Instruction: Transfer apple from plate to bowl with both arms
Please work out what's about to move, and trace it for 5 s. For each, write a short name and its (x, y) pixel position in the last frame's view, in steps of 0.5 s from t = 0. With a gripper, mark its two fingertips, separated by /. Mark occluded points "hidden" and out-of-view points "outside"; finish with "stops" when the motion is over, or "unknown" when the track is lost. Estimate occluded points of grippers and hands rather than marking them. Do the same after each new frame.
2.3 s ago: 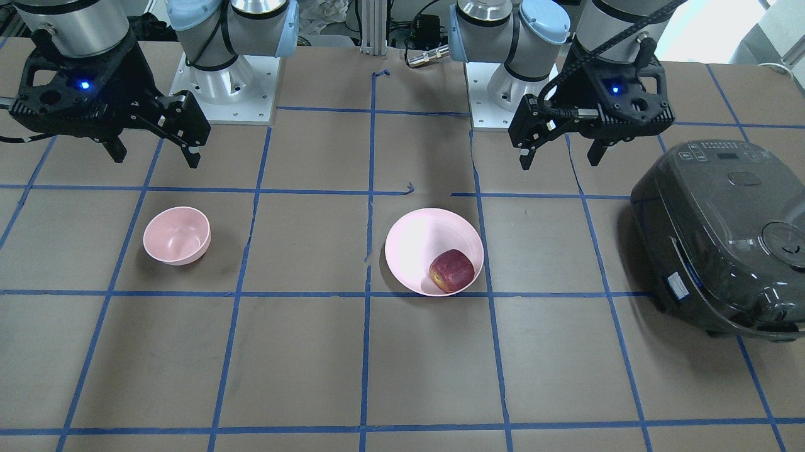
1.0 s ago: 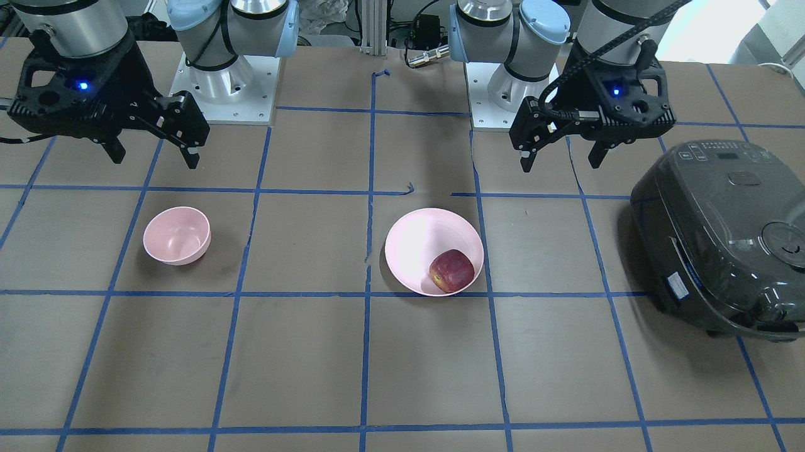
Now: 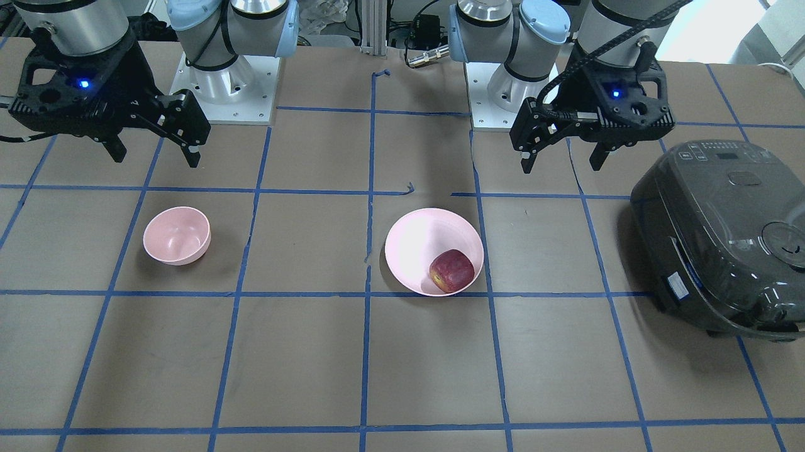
red apple: (452, 270) (452, 270) (452, 270) (452, 270) (452, 270) (452, 270) (452, 270) (450, 270) (446, 269) (444, 256) (443, 231)
robot's left gripper: (593, 164)/(530, 168) (592, 166)/(529, 170) (575, 186)/(516, 192) (534, 231)/(488, 249) (504, 259)/(466, 281) (485, 266)/(450, 290) (473, 265)/(439, 287) (470, 263)/(437, 285) (465, 265)/(437, 283) (443, 258)/(412, 270) (435, 238)/(397, 241)
robot's right gripper: (194, 161)/(126, 157) (194, 161)/(126, 156) (194, 160)/(126, 156) (195, 160)/(128, 156) (195, 162)/(128, 159) (195, 162)/(127, 158) (195, 162)/(127, 158) (194, 162)/(127, 158) (194, 162)/(127, 158) (193, 163)/(126, 158) (207, 182)/(147, 181)

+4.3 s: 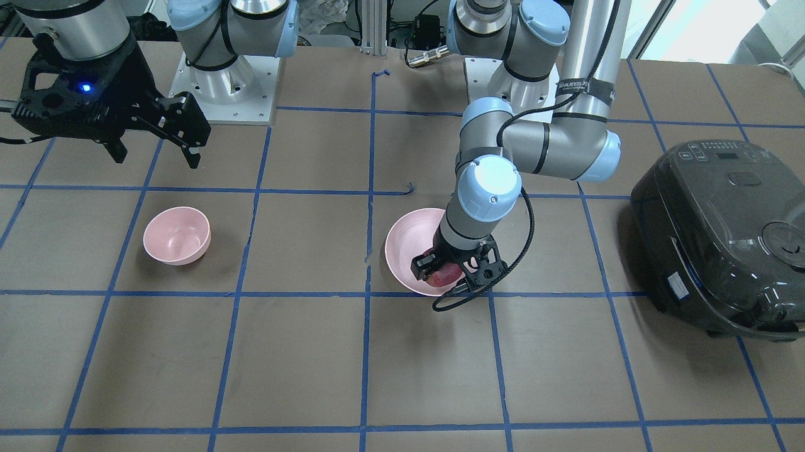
red apple: (444, 269) (443, 243) (444, 219) (462, 215) (477, 212) (477, 213) (478, 214) (470, 217) (450, 224) (430, 230) (395, 233)
small pink bowl: (176, 235) (176, 235) (176, 235) (176, 235) (183, 235) (224, 240) (265, 245) (291, 247) (296, 247) (301, 246) (304, 246)
robot's left gripper: (455, 263)/(428, 278) (434, 251)/(399, 257) (467, 220)/(425, 219) (497, 213)/(455, 209) (496, 213)/(454, 210) (497, 215)/(455, 211) (497, 215)/(455, 211) (498, 215)/(456, 212) (499, 215)/(457, 211) (489, 216)/(447, 216) (405, 233)/(365, 238)
robot's right gripper: (194, 162)/(126, 158) (199, 167)/(134, 165) (201, 207)/(148, 207) (174, 232)/(132, 231) (174, 235)/(151, 234) (174, 238)/(171, 238) (227, 248)/(225, 248) (279, 246)/(277, 246) (287, 248)/(265, 247) (257, 223)/(204, 220) (218, 182)/(151, 177)

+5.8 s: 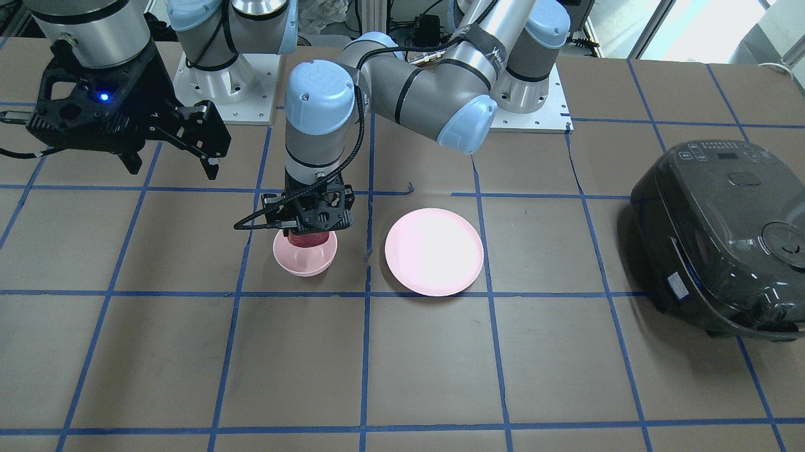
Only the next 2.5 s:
red apple: (308, 231) (307, 241) (305, 250) stops
robot's left gripper: (323, 231)/(287, 238) (320, 235)/(286, 241) (328, 229)/(282, 236) (393, 223)/(341, 225) (531, 197)/(473, 197) (582, 180)/(520, 182)

